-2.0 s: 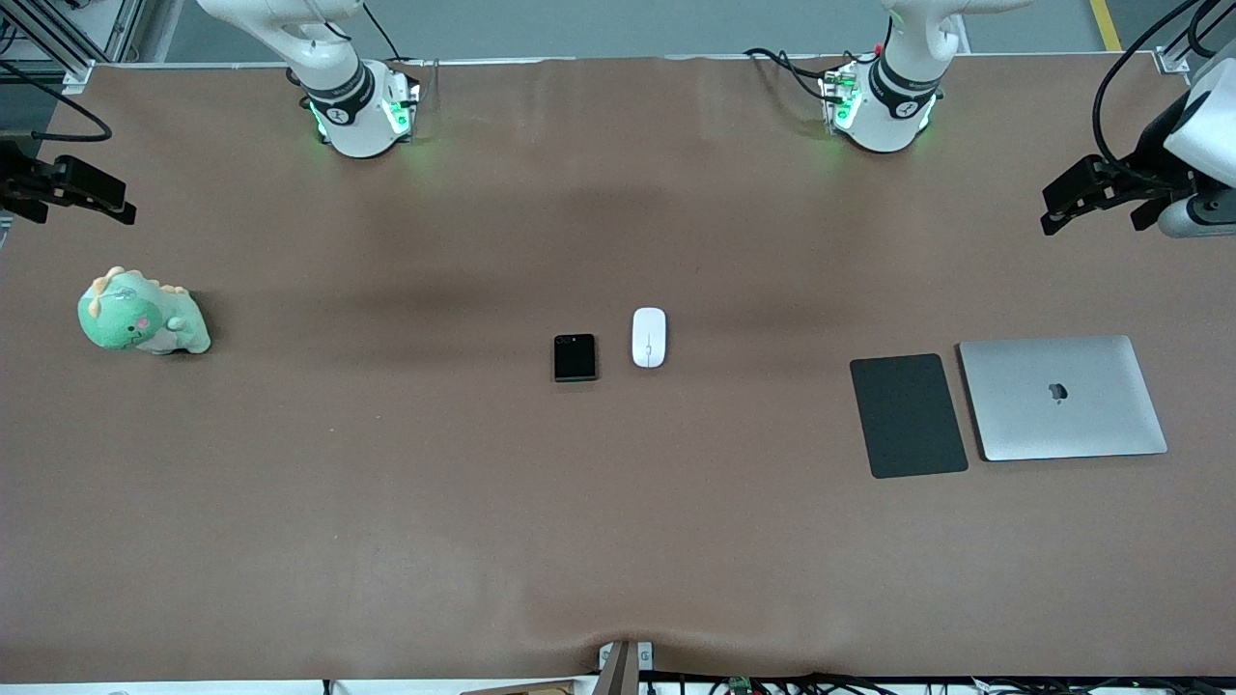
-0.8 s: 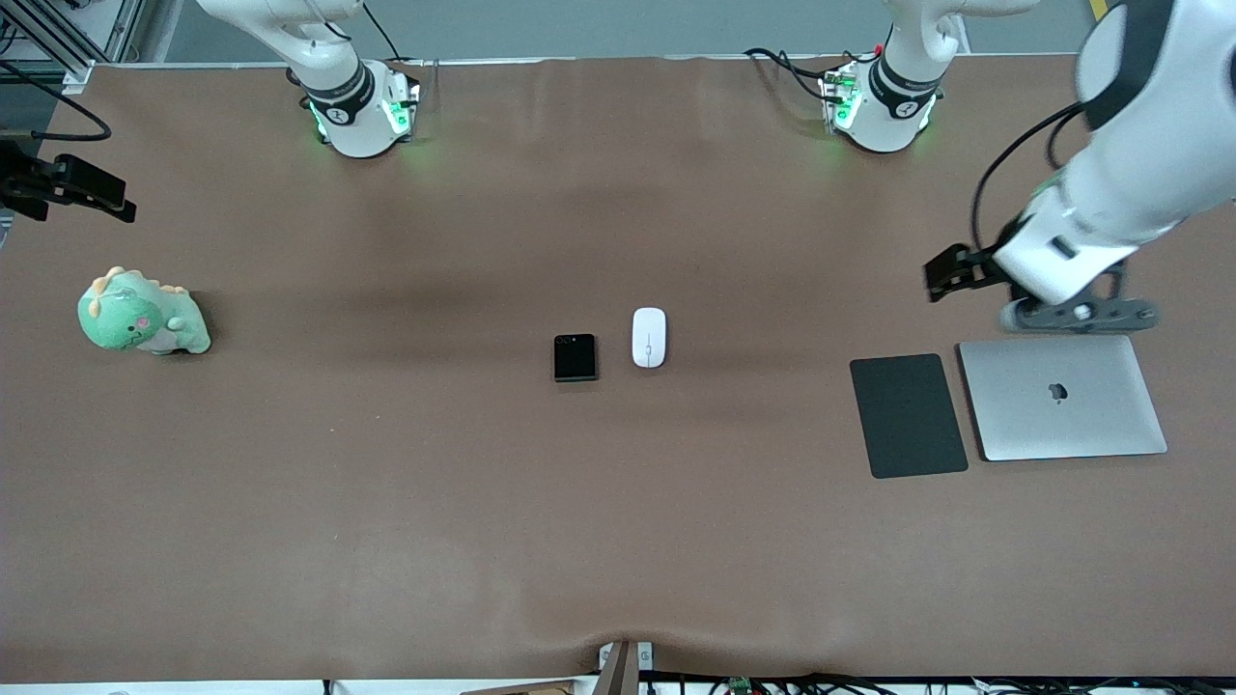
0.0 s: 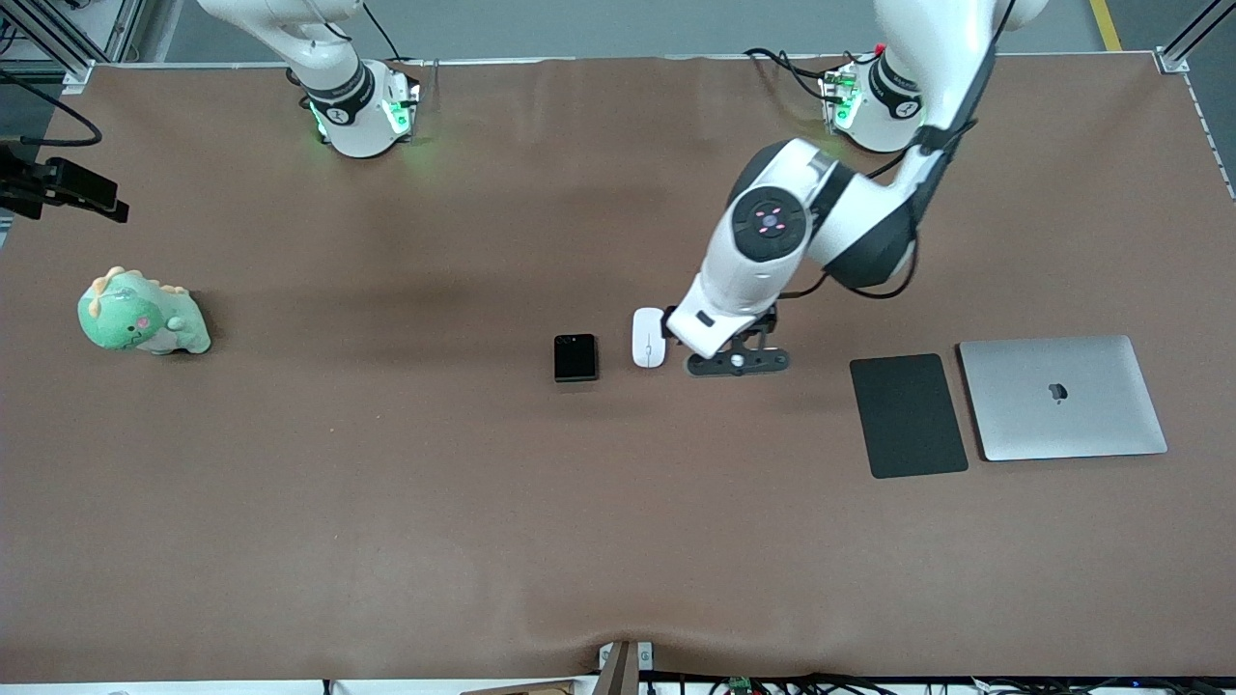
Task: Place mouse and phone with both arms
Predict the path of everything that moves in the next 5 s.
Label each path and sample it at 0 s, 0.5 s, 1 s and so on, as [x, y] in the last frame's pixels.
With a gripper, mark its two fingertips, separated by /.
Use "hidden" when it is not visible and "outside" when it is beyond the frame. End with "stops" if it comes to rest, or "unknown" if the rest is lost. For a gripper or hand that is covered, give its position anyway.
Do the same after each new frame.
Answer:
white computer mouse: [649, 336] hidden hidden hidden hidden hidden hidden [831, 410] [890, 412] [907, 415] [906, 418]
robot's left gripper: [684, 339]/[743, 336] [636, 342]/[688, 337] [624, 341]/[672, 337] [626, 340]/[667, 337] [632, 341]/[664, 339] [634, 348]/[666, 346] [701, 384]/[735, 383] [826, 421]/[862, 419] [898, 424]/[933, 421] stops
robot's right gripper: [44, 212]/[124, 215] [54, 222]/[131, 226] [38, 245]/[113, 252] [47, 266]/[117, 276] [93, 288]/[157, 295] [176, 303]/[240, 300] [245, 320]/[308, 310] [341, 335]/[401, 326] [397, 349]/[453, 340] [462, 355]/[515, 349] [516, 360]/[566, 356]

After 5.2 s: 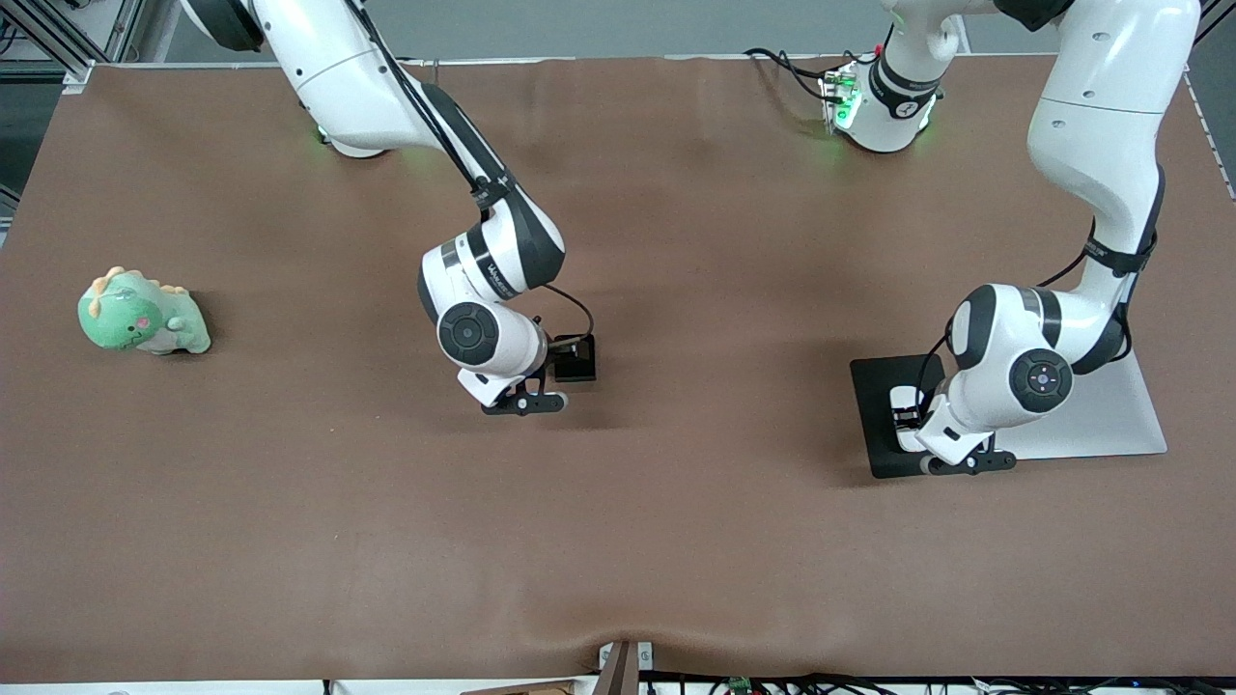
small black phone: [574, 357] [574, 357] [567, 357] [553, 357] [499, 357] [422, 357] [345, 357] [317, 352] [298, 347] [288, 344] [288, 344]
robot's left gripper: [895, 425]/[928, 421] [899, 428]/[932, 425] [894, 430]/[934, 426] [904, 447]/[958, 442] [998, 430]/[1064, 420] [1049, 349]/[1128, 337] [1044, 272]/[1124, 261] [1031, 252]/[1110, 242] stops
robot's right gripper: [525, 357]/[575, 354] [545, 362]/[593, 360] [556, 360]/[596, 359] [546, 354]/[585, 355] [489, 365]/[530, 369] [420, 368]/[461, 369] [324, 362]/[364, 359] [272, 359]/[312, 355] [259, 347]/[296, 346] [264, 343]/[309, 341] [244, 362]/[290, 358]

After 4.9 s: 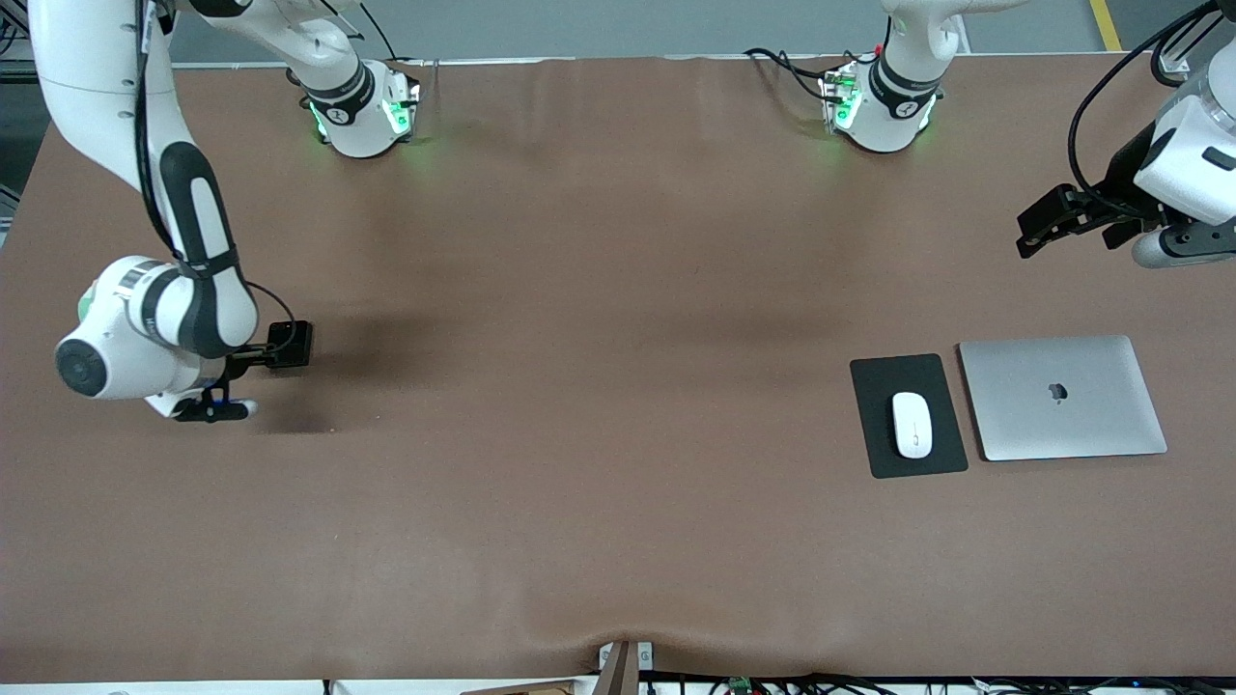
robot's left gripper: [1023, 252]/[1103, 243] [1026, 253]/[1105, 244] [1030, 253]/[1109, 244] [1030, 253]/[1109, 244] [1031, 253]/[1109, 244] [1045, 255]/[1124, 244] [1054, 255]/[1132, 243] [1054, 255]/[1132, 243] [1056, 255]/[1135, 243] stops
robot's right gripper: [254, 353]/[300, 351] [187, 388]/[239, 384] [113, 383]/[171, 379] [25, 364]/[98, 357] [0, 302]/[74, 295] outside/[69, 260] [14, 252]/[88, 242] [29, 253]/[104, 241] [38, 252]/[112, 242] [22, 251]/[102, 240] [2, 238]/[88, 228]

